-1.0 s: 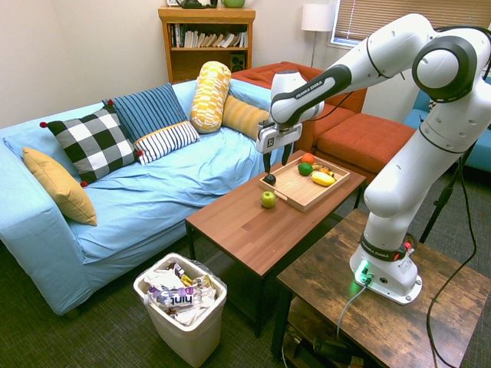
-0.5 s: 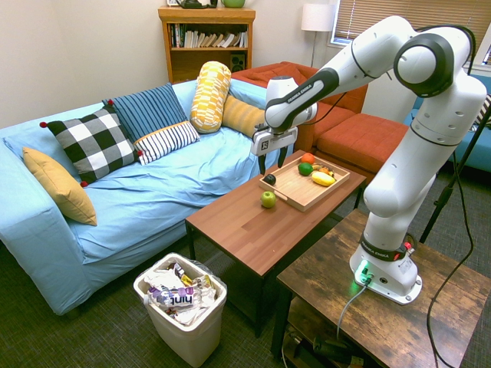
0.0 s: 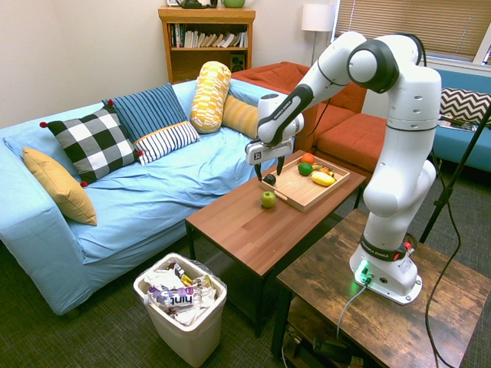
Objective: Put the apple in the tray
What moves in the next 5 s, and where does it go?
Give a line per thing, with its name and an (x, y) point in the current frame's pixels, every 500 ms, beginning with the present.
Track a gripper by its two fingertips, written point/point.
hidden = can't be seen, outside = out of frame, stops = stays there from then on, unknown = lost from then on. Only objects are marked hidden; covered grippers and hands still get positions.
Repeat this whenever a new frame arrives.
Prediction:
green apple: (268, 199) (268, 199) (268, 199) (268, 199) (268, 198) (271, 189) (288, 169) (293, 173) (297, 176) (296, 179) (294, 182)
robot gripper: (260, 182)/(278, 175) (258, 190)/(276, 185) (258, 197)/(275, 193) (259, 201)/(275, 197) (260, 202)/(275, 197) (263, 192)/(278, 187) (281, 171)/(296, 168) (286, 175)/(301, 171) (291, 178)/(305, 174) (289, 181)/(304, 177) (287, 181)/(303, 178)

